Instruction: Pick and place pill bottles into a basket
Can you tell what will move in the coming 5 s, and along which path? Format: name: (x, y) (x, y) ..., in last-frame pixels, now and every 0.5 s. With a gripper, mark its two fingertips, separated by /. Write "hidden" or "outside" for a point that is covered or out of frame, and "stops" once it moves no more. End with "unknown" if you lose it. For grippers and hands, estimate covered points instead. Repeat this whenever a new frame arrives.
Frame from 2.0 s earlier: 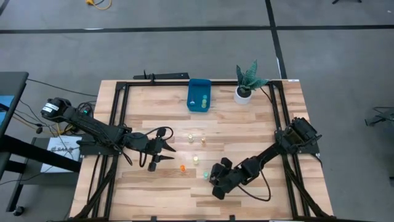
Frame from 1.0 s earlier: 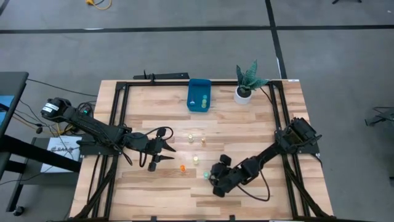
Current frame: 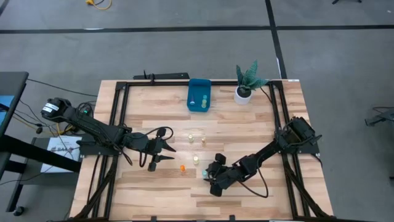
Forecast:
teal-capped pill bottle: (205, 174) (204, 173) (204, 173) (203, 154) (201, 136) (205, 116) (207, 97) (201, 85) (201, 82) (203, 83) (204, 83)
robot's right gripper: (204, 179)/(205, 171) (203, 177)/(204, 171) (202, 177)/(203, 172) (198, 166)/(199, 162) (199, 138)/(200, 134) (201, 118)/(203, 114) (204, 100)/(206, 97) (202, 80)/(204, 77) (197, 80)/(199, 77) (203, 81)/(205, 78) (203, 86)/(205, 83)

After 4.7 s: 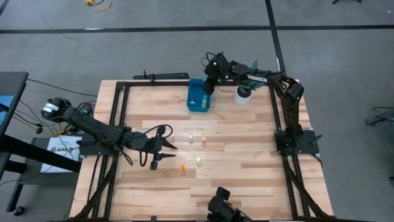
teal-capped pill bottle: (204, 83) (204, 84) (204, 85) (205, 87) (205, 88) (205, 88) (205, 88) hidden (206, 93) stops
robot's left gripper: (177, 149)/(176, 155) (177, 149)/(176, 155) (178, 150)/(176, 157) (177, 151)/(176, 157) (177, 151)/(176, 157) (177, 151)/(176, 157) (177, 151)/(176, 157) (177, 153)/(176, 159) (179, 156)/(178, 162) (181, 160)/(180, 166) (180, 163)/(179, 169)
robot's right gripper: (203, 83)/(205, 81) (203, 86)/(204, 84) (203, 88)/(205, 85) (203, 90)/(205, 88) (203, 91)/(205, 88) (204, 91)/(206, 88) (203, 92)/(206, 87) (205, 93)/(207, 88) (207, 94)/(209, 88) (222, 117)/(221, 110) (234, 135)/(232, 127)

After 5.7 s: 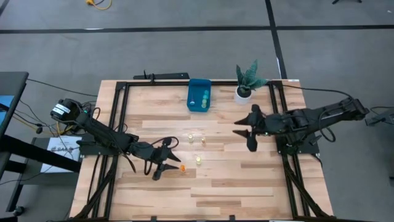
orange-capped pill bottle: (183, 168) (183, 168) (183, 168) (183, 168) (183, 168) (183, 168) (183, 168) (183, 168) (185, 166) (191, 163) (196, 155)
robot's left gripper: (181, 162)/(179, 168) (180, 161)/(179, 167) (177, 163)/(176, 168) (174, 162)/(173, 168) (178, 163)/(176, 168) (182, 166)/(181, 172) (184, 166)/(183, 172) (185, 164)/(184, 170) (187, 165)/(186, 169) (193, 163)/(192, 167) (198, 154)/(197, 158)
robot's right gripper: (233, 131)/(234, 124) (227, 137)/(228, 130) (225, 139)/(225, 131) (225, 141)/(225, 133) (225, 143)/(225, 135) (225, 143)/(225, 135) (225, 143)/(225, 135) (225, 143)/(225, 135) (224, 141)/(225, 133) (223, 134)/(224, 127) (223, 133)/(224, 126)

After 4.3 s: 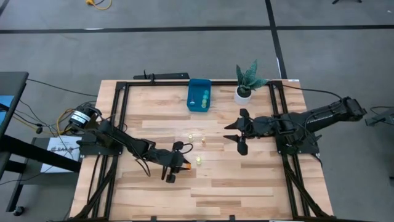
orange-capped pill bottle: (188, 166) (194, 158) (195, 143) (191, 118) (192, 99) (192, 91) (192, 94) (197, 104) stops
robot's left gripper: (190, 165)/(189, 169) (197, 160)/(196, 164) (197, 142)/(196, 146) (191, 116)/(191, 120) (192, 97)/(192, 101) (192, 89)/(192, 92) (193, 92)/(192, 95) (194, 95)/(193, 99) (187, 106)/(186, 109) (177, 127)/(174, 131) (165, 140)/(163, 144)
robot's right gripper: (224, 136)/(224, 129) (223, 133)/(224, 126) (223, 130)/(224, 123) (224, 128)/(225, 121) (223, 128)/(224, 121) (223, 123)/(224, 116) (223, 120)/(225, 113) (223, 120)/(225, 113) (223, 125)/(225, 118) (216, 125)/(218, 119) (216, 131)/(219, 124)

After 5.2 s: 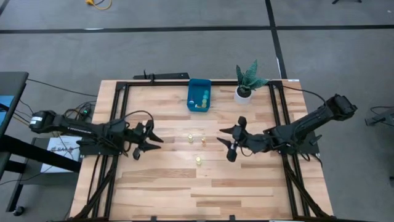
robot's left gripper: (164, 142)/(162, 147) (162, 148)/(160, 153) (161, 151)/(159, 156) (161, 151)/(159, 156) (161, 151)/(159, 156) (160, 154)/(158, 159) (162, 149)/(160, 154) stops
robot's right gripper: (217, 137)/(219, 130) (218, 138)/(221, 131) (217, 140)/(220, 133) (213, 140)/(216, 134) (210, 144)/(213, 137) (207, 145)/(210, 138) (207, 147)/(210, 138) (206, 146)/(209, 138) (206, 143)/(209, 135) stops

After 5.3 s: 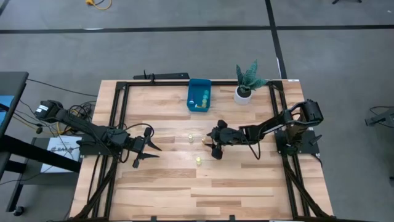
small amber pill bottle: (203, 141) (203, 141) (203, 141) (203, 141) (203, 140) (204, 138) (204, 131) (204, 131) hidden hidden hidden
robot's right gripper: (205, 144)/(207, 136) (204, 143)/(206, 135) (203, 142)/(205, 134) (204, 142)/(205, 134) (204, 141)/(205, 134) (203, 138)/(203, 134) (201, 137)/(202, 135) (203, 135)/(205, 128) (203, 133)/(208, 126) (203, 136)/(209, 131) (202, 137)/(207, 132)

